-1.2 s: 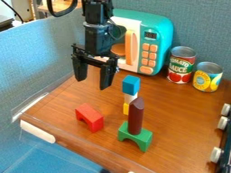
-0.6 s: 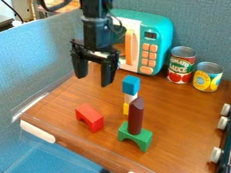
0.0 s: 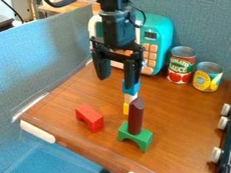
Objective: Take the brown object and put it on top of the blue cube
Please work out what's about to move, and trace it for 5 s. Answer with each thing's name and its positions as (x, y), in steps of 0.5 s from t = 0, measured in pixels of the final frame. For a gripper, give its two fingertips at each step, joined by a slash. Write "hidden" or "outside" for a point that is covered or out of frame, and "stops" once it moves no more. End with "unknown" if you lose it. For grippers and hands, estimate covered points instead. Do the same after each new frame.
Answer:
brown cylindrical block: (136, 116) (136, 116) (136, 116) (136, 116) (126, 102) (116, 84) (110, 61) (124, 60) (128, 60) (129, 61) (130, 63)
black robot gripper: (105, 78)/(130, 88) (111, 89)/(137, 99) (118, 101)/(144, 111) (124, 111)/(147, 120) (117, 99)/(135, 104) (106, 80)/(124, 84) (100, 59)/(118, 60) (115, 58)/(131, 61) (119, 59)/(135, 62) (120, 59)/(136, 63) (121, 61)/(136, 65)

